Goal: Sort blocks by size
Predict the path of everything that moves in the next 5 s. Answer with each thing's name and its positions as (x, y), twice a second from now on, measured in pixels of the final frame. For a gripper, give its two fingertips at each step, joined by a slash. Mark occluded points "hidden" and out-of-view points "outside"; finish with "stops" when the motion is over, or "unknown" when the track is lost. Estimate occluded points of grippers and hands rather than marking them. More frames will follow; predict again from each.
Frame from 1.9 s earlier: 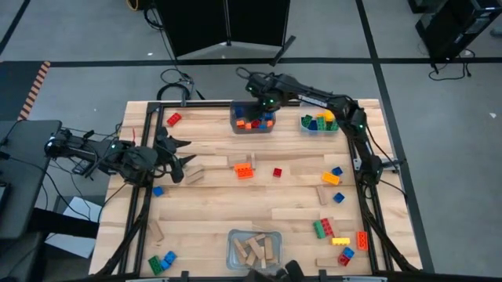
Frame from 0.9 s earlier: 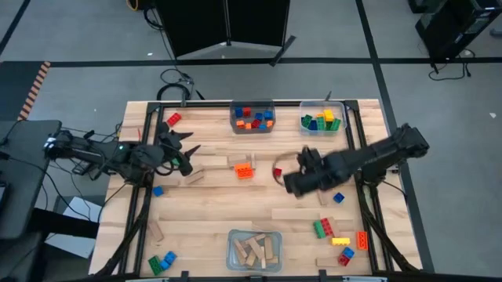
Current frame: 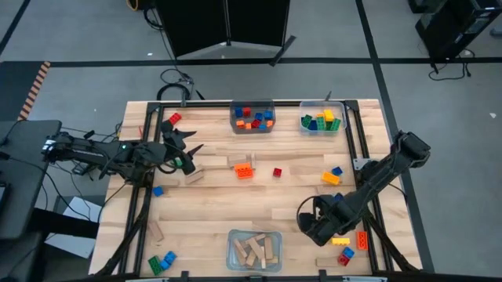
robot's left gripper: (197, 132)/(204, 144) (197, 132)/(204, 144) (197, 132)/(204, 144) (198, 131)/(204, 143) (198, 130)/(205, 142) (198, 130)/(205, 142) (198, 130)/(205, 142) (198, 127)/(205, 138) (204, 120)/(212, 131) (207, 117)/(216, 128) (206, 117)/(215, 127)
robot's right gripper: (314, 228)/(328, 228) (306, 238)/(320, 237) (304, 239)/(317, 238) (302, 238)/(315, 238) (307, 234)/(319, 233) (305, 234)/(317, 233) (309, 234)/(317, 234) (300, 208)/(305, 208) (309, 129)/(313, 128) (309, 118)/(313, 118) (307, 110)/(316, 109)

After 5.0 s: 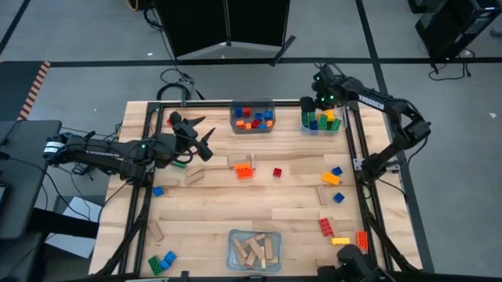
robot's left gripper: (206, 117)/(215, 127) (207, 121)/(214, 133) (209, 133)/(214, 146) (206, 141)/(212, 154) (204, 180)/(210, 192) (179, 222)/(183, 233) (170, 245)/(176, 256) (172, 248)/(178, 258) (170, 251)/(178, 266) (166, 252)/(171, 263) (179, 248)/(182, 254)
robot's right gripper: (307, 110)/(316, 109) (320, 116)/(331, 116) (310, 155)/(318, 155) (312, 200)/(319, 199) (318, 214)/(325, 210) stops

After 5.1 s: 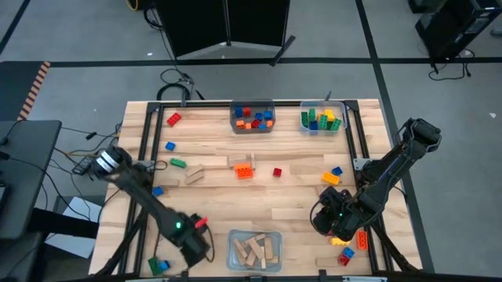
robot's left gripper: (185, 242)/(189, 248) (221, 173)/(225, 178) (249, 114)/(252, 118) (254, 110)/(260, 117) (256, 103)/(262, 111) (271, 127)/(275, 138) (271, 169)/(276, 181) (241, 179)/(247, 190) (216, 187)/(218, 199) (204, 187)/(205, 199) (204, 188)/(205, 200)
robot's right gripper: (317, 215)/(322, 210) (316, 213)/(321, 208) (315, 201)/(322, 197) (313, 197)/(320, 195) (314, 197)/(321, 194) (316, 202)/(323, 198) (319, 212)/(329, 205) (322, 230)/(333, 222) (322, 233)/(329, 229) stops

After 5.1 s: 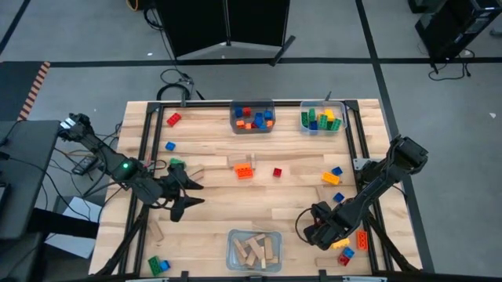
long red brick: hidden hidden (300, 192) (289, 193) hidden (315, 116) (314, 118) (312, 121) hidden (312, 121) (312, 121)
robot's left gripper: (204, 188)/(205, 201) (204, 190)/(205, 202) (204, 190)/(204, 203) (195, 168)/(195, 181) (194, 149)/(197, 161) (190, 133)/(196, 143) (191, 131)/(197, 141) (193, 128)/(199, 138) (195, 122)/(200, 132) (196, 128)/(201, 136) (196, 128)/(202, 136)
robot's right gripper: (320, 235)/(329, 231) (316, 217)/(322, 213) (296, 197)/(303, 195) (280, 185)/(286, 184) (287, 131)/(294, 130) (310, 112)/(317, 112) (307, 117)/(319, 116) (305, 116)/(319, 115) (301, 133)/(312, 132) (303, 174)/(314, 172) (319, 200)/(330, 198)

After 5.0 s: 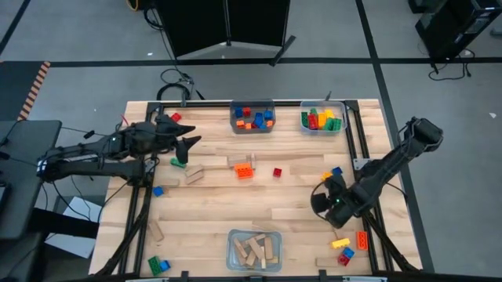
small blue brick: hidden (170, 146) (170, 146) (169, 144) (169, 143) (169, 143) (177, 131) hidden hidden hidden (248, 118)
robot's left gripper: (196, 128)/(202, 136) (181, 125)/(191, 131) (166, 134)/(173, 142) (164, 142)/(168, 151) (166, 141)/(169, 150) (167, 144)/(170, 149) (173, 131)/(177, 137) (221, 102)/(225, 107) (243, 110)/(246, 115) (240, 109)/(244, 116) (233, 104)/(239, 113)
robot's right gripper: (319, 200)/(330, 198) (321, 198)/(331, 191) (311, 198)/(320, 193) (305, 195)/(314, 192) stops

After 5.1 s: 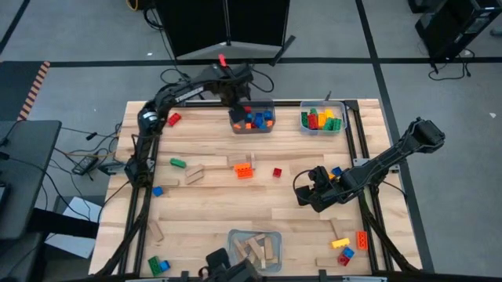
wooden block: (194, 170) (194, 170) (194, 170) (194, 170) (194, 170) (194, 170) (194, 171) (201, 162) hidden hidden hidden
robot's left gripper: (231, 103)/(237, 113) (214, 96)/(220, 107) (194, 120)/(200, 130) (190, 145)/(196, 155) (200, 156)/(204, 167) (197, 161)/(200, 172) (193, 166)/(196, 174) (201, 161)/(203, 165) (227, 162)/(229, 167) (239, 190)/(241, 197) (243, 236)/(244, 243)
robot's right gripper: (301, 194)/(310, 191) (301, 194)/(310, 191) (301, 193)/(310, 190) (299, 193)/(308, 189) (298, 194)/(307, 190) (297, 194)/(306, 191) (297, 194)/(306, 190) (296, 192)/(305, 189) (297, 194)/(305, 188) (296, 199)/(303, 194) (294, 205)/(301, 201)

